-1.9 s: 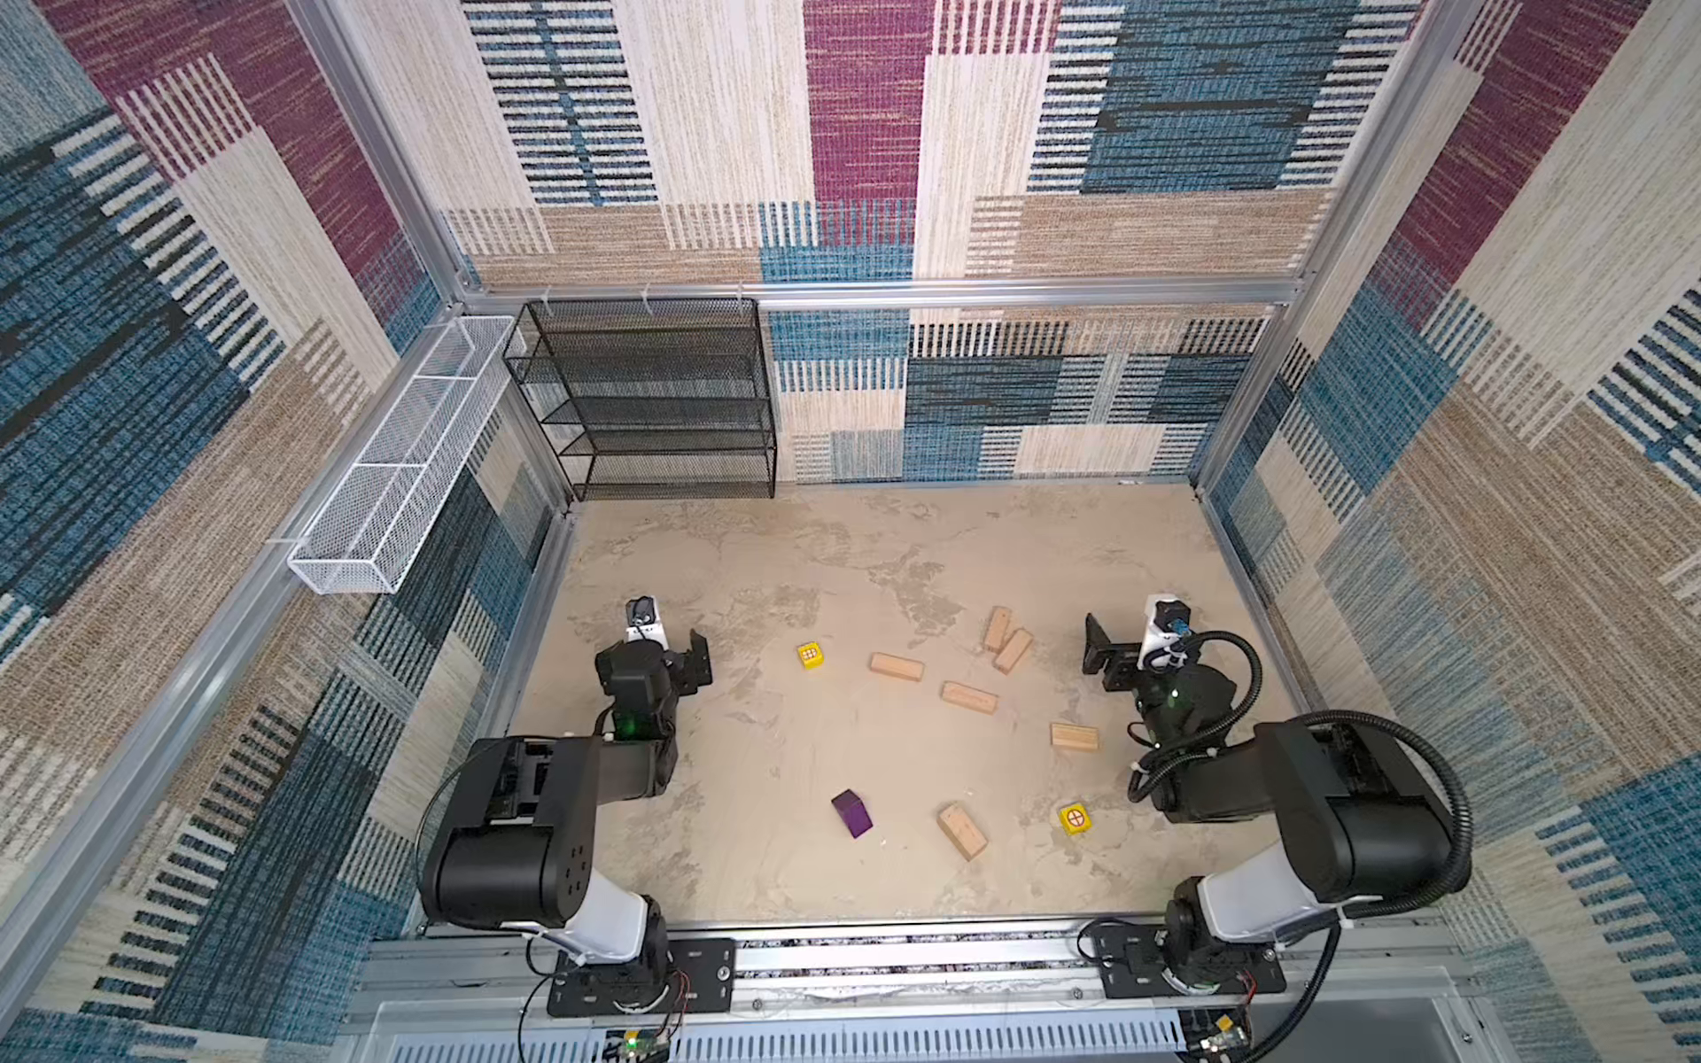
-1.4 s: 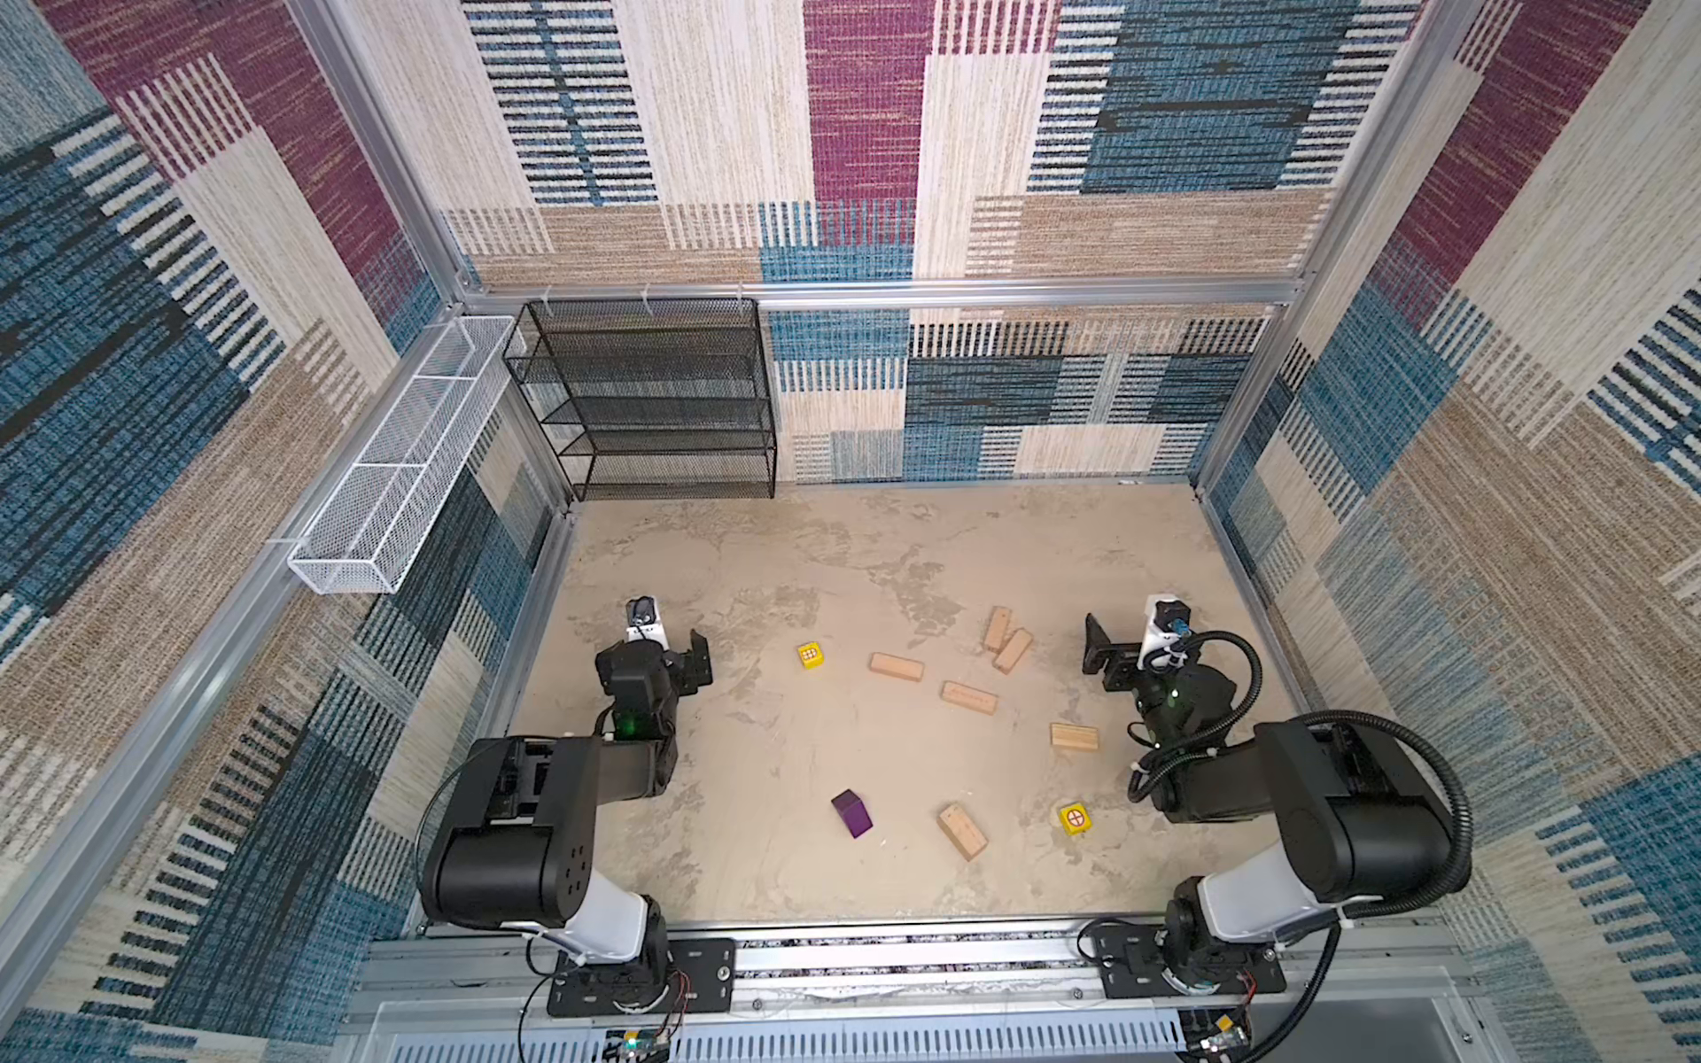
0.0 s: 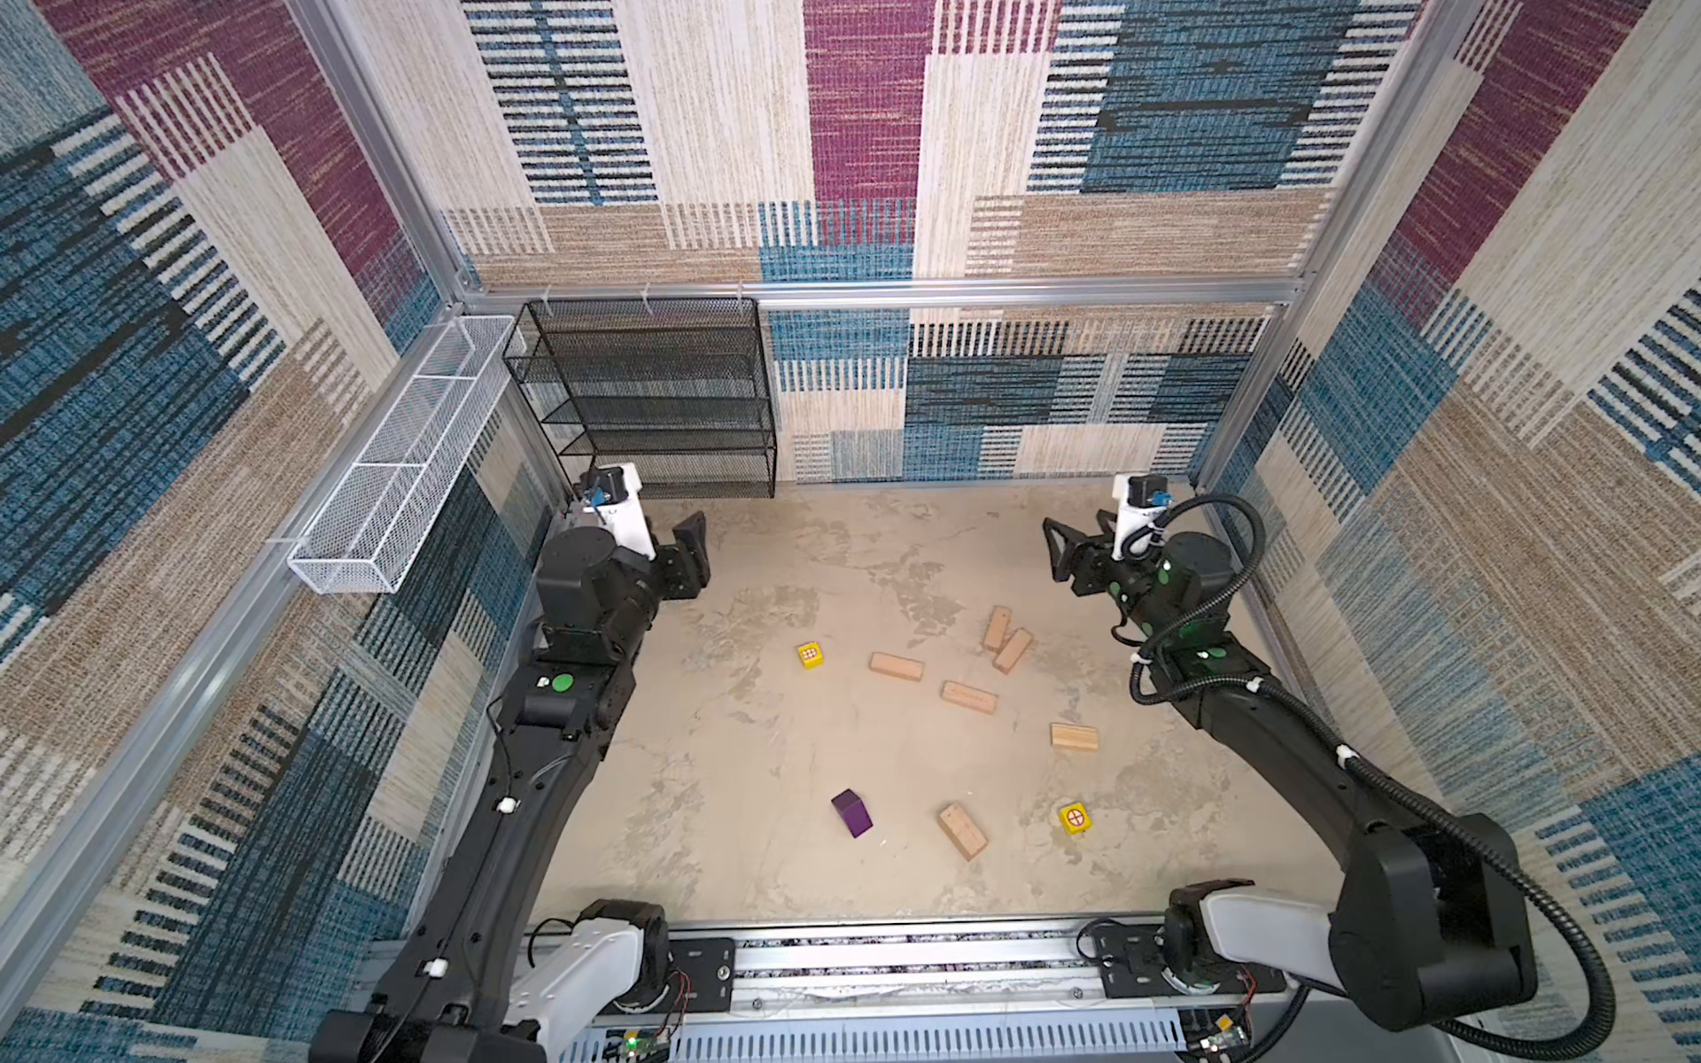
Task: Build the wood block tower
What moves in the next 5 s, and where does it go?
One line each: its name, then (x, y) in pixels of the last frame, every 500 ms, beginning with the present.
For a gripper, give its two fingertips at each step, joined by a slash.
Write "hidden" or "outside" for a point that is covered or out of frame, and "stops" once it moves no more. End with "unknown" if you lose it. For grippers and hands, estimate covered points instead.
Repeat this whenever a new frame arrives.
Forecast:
plain wood block: (896, 664) (896, 664) (896, 664) (896, 664) (896, 664) (896, 664) (894, 640) (882, 598) hidden hidden hidden
robot's left gripper: (649, 522)/(701, 518) (760, 637)/(804, 646) (751, 679)/(803, 696) (735, 669)/(792, 692) (728, 667)/(787, 689) (725, 665)/(784, 686) (721, 663)/(781, 685) stops
robot's right gripper: (1047, 522)/(1097, 516) (974, 610)/(1012, 600) (915, 651)/(955, 635) (880, 656)/(900, 628) (885, 675)/(899, 653) (886, 675)/(895, 661) (887, 654)/(896, 643) (867, 588)/(881, 584) (855, 583)/(870, 583) (856, 585)/(871, 584) (856, 603)/(871, 602)

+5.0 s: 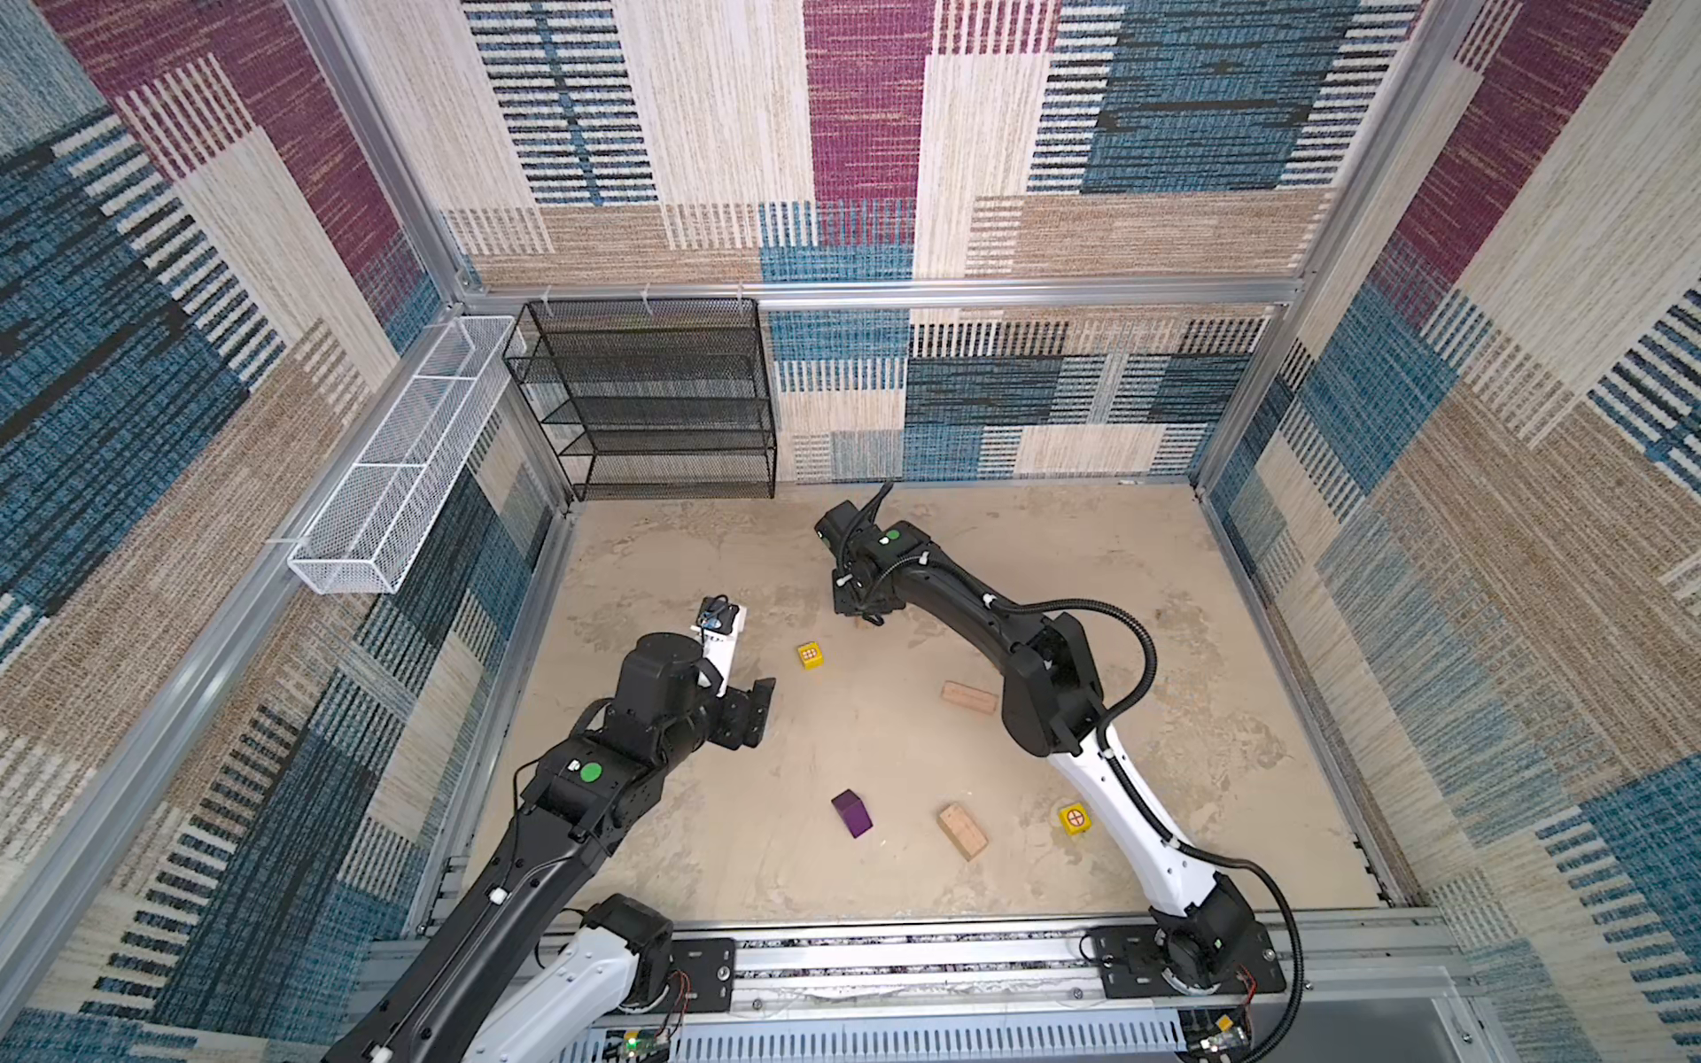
robot's left gripper: (710, 662)/(772, 683) (708, 662)/(771, 683) (707, 661)/(770, 683) (707, 661)/(771, 683) (707, 662)/(770, 684) (706, 661)/(770, 683) (705, 661)/(769, 683) (699, 661)/(763, 681) (690, 658)/(756, 677) (728, 637)/(788, 659) (810, 641)/(864, 673)
robot's right gripper: (856, 602)/(870, 601) (859, 607)/(874, 607) (857, 608)/(878, 608) (861, 608)/(876, 608) (857, 607)/(879, 608) (859, 610)/(878, 610) (856, 610)/(880, 610) (834, 568)/(891, 571) (847, 544)/(906, 537) (876, 585)/(927, 556) (929, 614)/(978, 582)

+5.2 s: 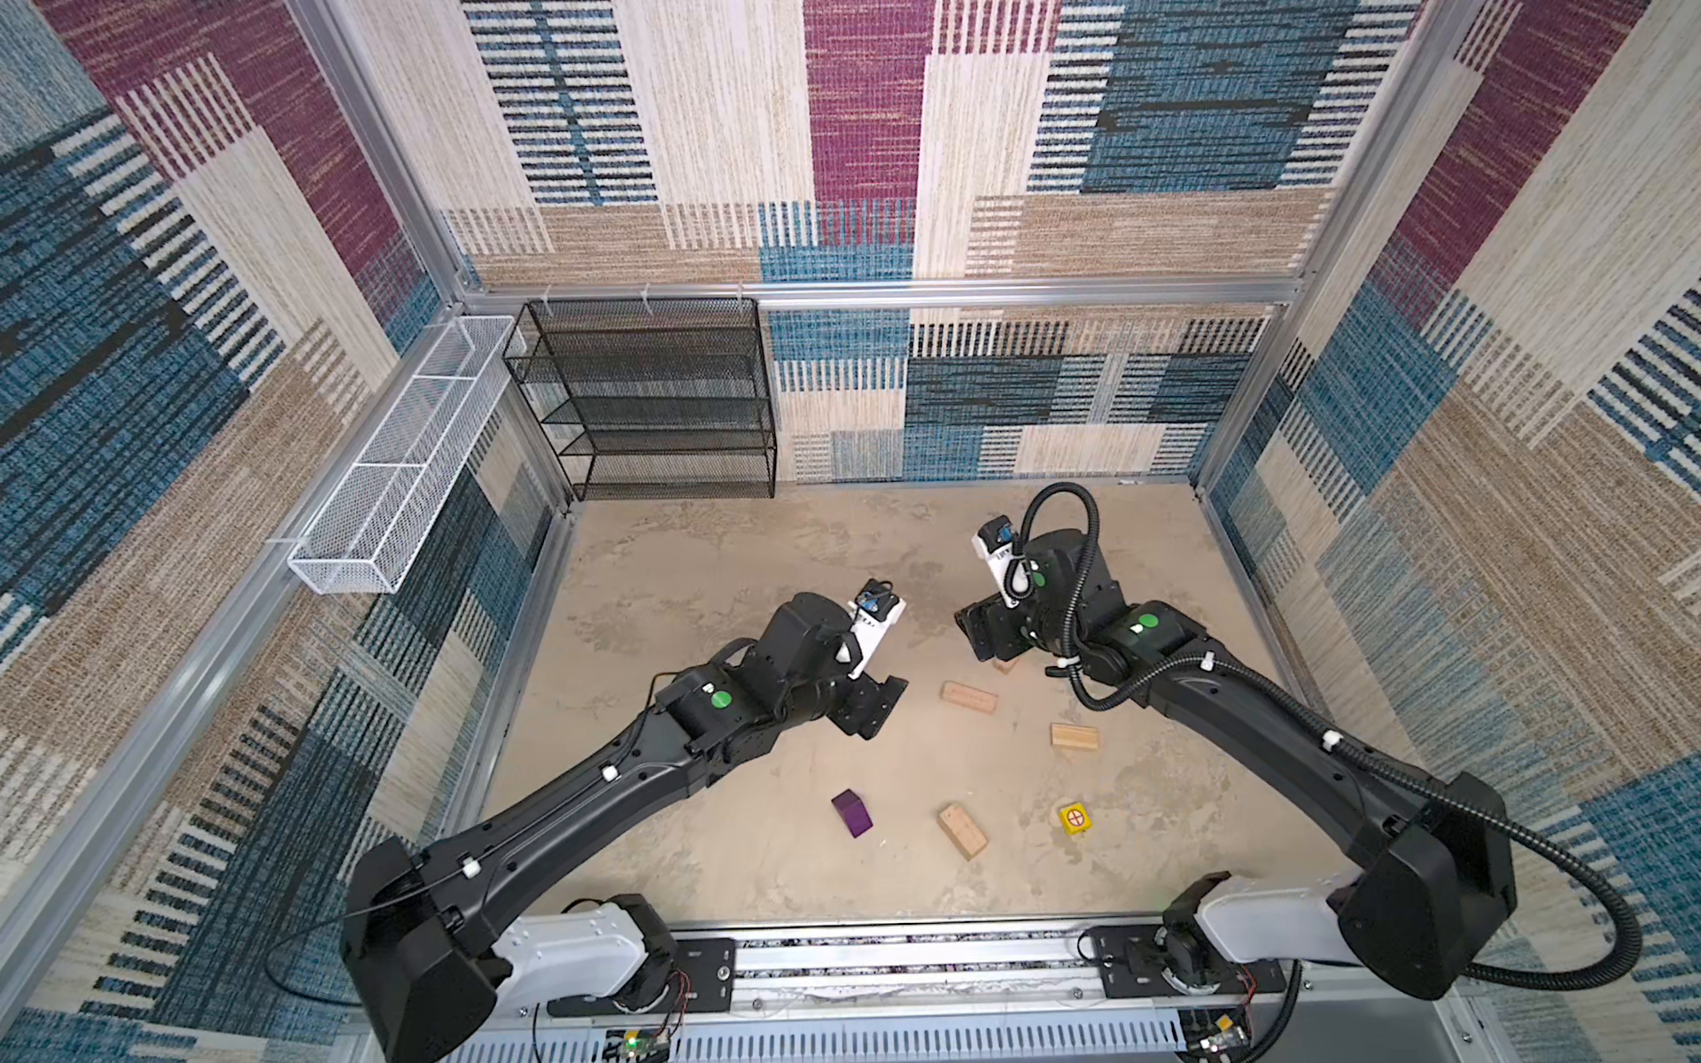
robot's left gripper: (853, 643)/(904, 685) (927, 650)/(967, 706) (917, 670)/(954, 727) (886, 685)/(919, 745) (896, 692)/(920, 760) (896, 707)/(910, 781) stops
robot's right gripper: (955, 619)/(1006, 592) (991, 662)/(1042, 643) (986, 691)/(1029, 687) (966, 689)/(995, 674) (958, 699)/(977, 673) (963, 708)/(978, 685) stops

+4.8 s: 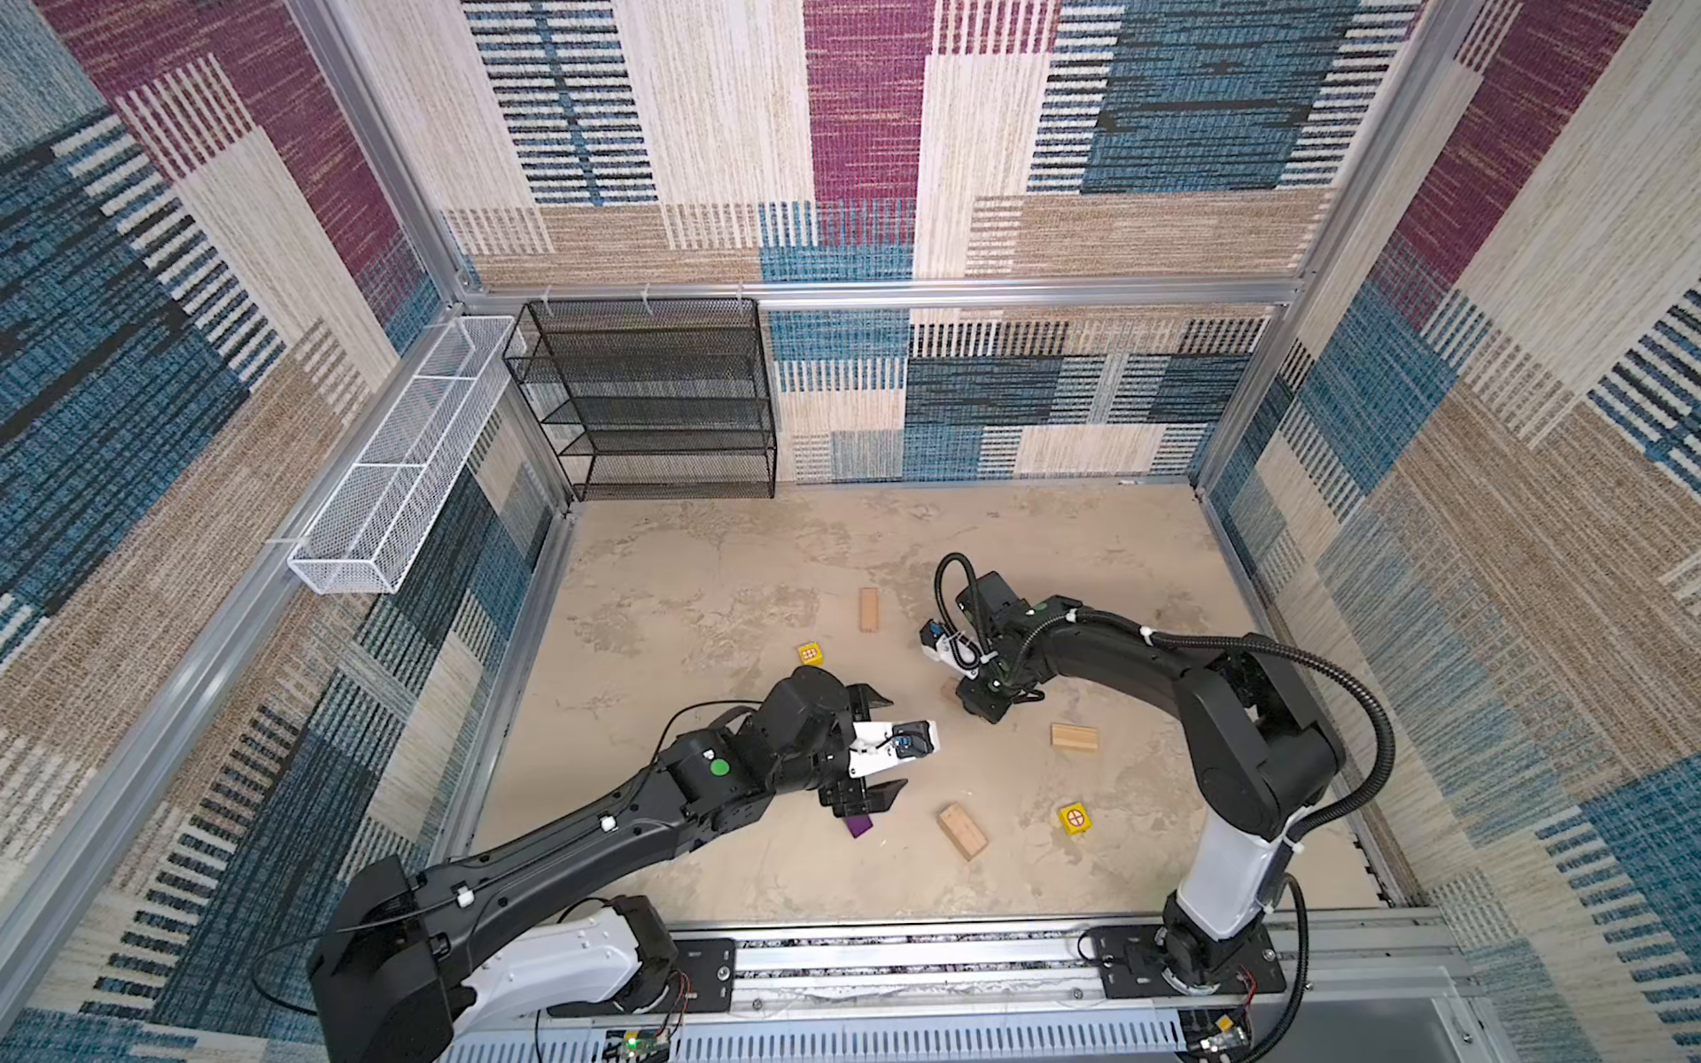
plain wood block: (970, 696) (970, 696) (970, 696) (970, 696) (970, 696) (970, 696) (970, 691) (965, 655) (960, 622) (949, 603) (946, 596)
robot's left gripper: (889, 706)/(903, 779) (887, 703)/(901, 777) (886, 704)/(900, 777) (885, 703)/(900, 777) (885, 704)/(899, 778) (885, 703)/(899, 777) (884, 701)/(898, 776) (873, 676)/(895, 748) (840, 635)/(877, 698) (828, 619)/(872, 676) (801, 600)/(853, 645)
robot's right gripper: (968, 711)/(978, 697) (968, 712)/(979, 698) (970, 712)/(981, 698) (971, 711)/(981, 697) (972, 711)/(982, 698) (973, 710)/(982, 698) (973, 704)/(982, 692) (966, 668)/(976, 656) (955, 631)/(967, 621) (939, 613)/(952, 606) (931, 606)/(945, 601)

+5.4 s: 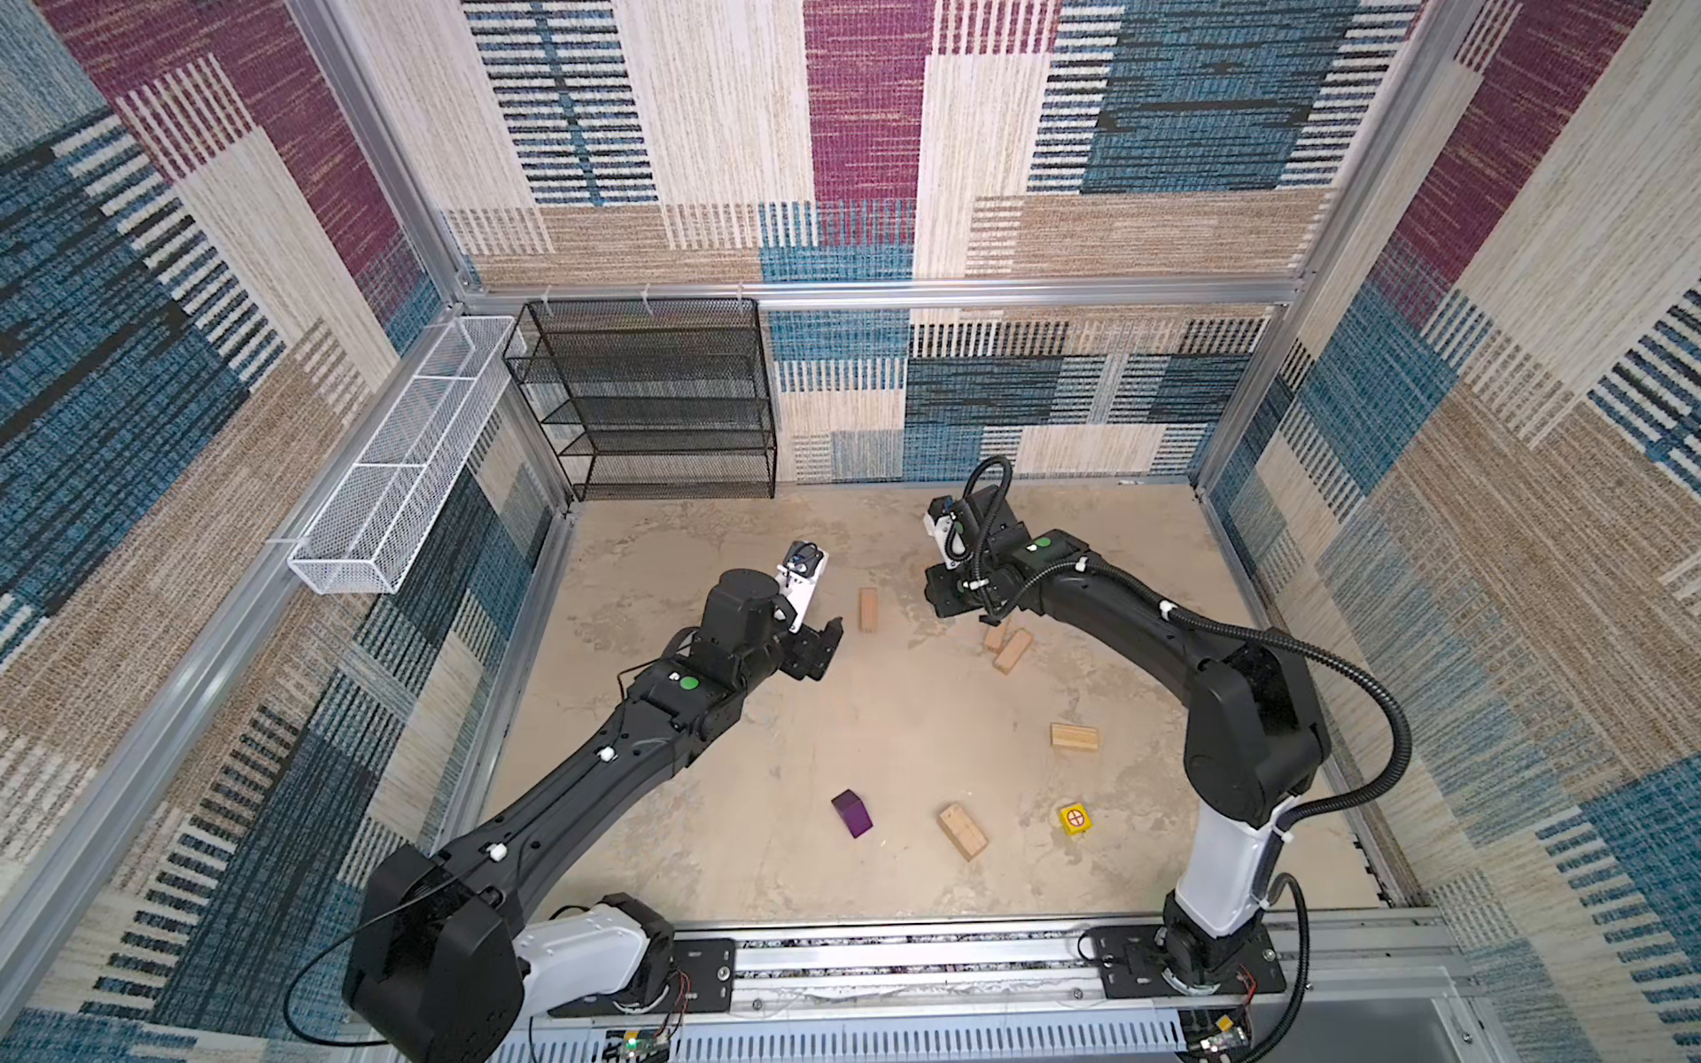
plain wood block: (944, 590) hidden hidden hidden hidden (913, 611) (904, 611) (898, 611) stops
robot's left gripper: (779, 589)/(838, 621) (756, 588)/(817, 607) (756, 591)/(816, 604) (749, 596)/(806, 602) (744, 597)/(801, 600) stops
robot's right gripper: (927, 595)/(942, 591) (929, 589)/(944, 588) (927, 582)/(942, 582) (927, 581)/(942, 581) (909, 598)/(923, 599) (912, 626)/(926, 627) (900, 620)/(913, 622) (891, 620)/(910, 623) (892, 621)/(905, 623) stops

